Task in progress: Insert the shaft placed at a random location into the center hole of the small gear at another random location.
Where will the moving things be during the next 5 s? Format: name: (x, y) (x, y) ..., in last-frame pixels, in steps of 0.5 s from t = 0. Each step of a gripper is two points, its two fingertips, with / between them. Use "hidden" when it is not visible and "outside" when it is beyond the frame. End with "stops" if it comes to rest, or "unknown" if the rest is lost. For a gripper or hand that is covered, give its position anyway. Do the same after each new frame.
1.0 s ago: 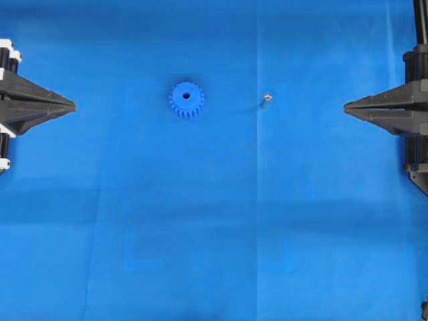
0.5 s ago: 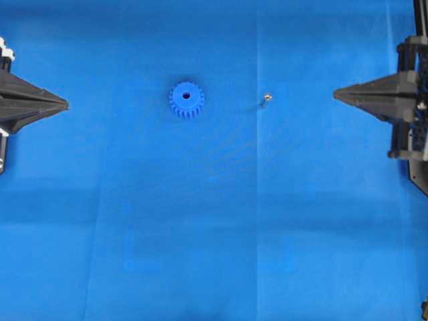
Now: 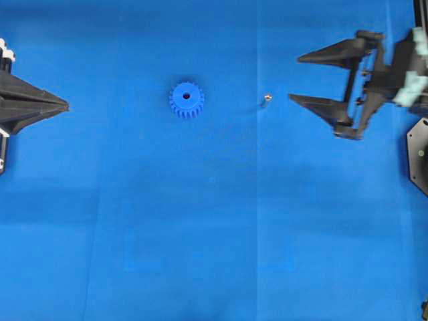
small metal shaft: (266, 100) (266, 100) (266, 100) (266, 100) (267, 99) (273, 89) (262, 86) (217, 82) (188, 79) (184, 85) (183, 86)
robot's right gripper: (291, 96)/(300, 62) (269, 100)/(278, 74) (262, 106)/(271, 82) (263, 101)/(264, 98) (263, 100)/(265, 96) (271, 86)/(273, 82) (264, 84)/(265, 80) (208, 83)/(209, 79) (176, 77)/(177, 73) (176, 85)/(177, 81) (176, 86)/(177, 82)

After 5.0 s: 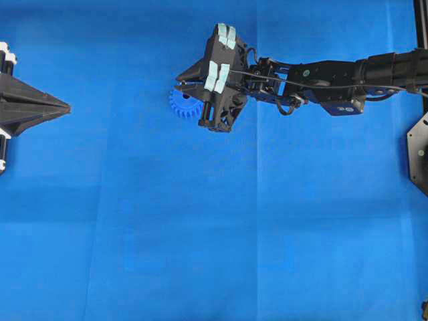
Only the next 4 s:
small metal shaft: (183, 86) (181, 80) (183, 87) (183, 87) (184, 88) (184, 88) (185, 91) (186, 94) (187, 96)
robot's right gripper: (176, 86)/(177, 82) (173, 80)/(174, 76) (175, 86)/(176, 83) (177, 88)/(178, 84) (176, 85)/(178, 82) (176, 84)/(177, 80) (178, 91)/(179, 88) (180, 96)/(181, 93) (177, 105)/(184, 85)

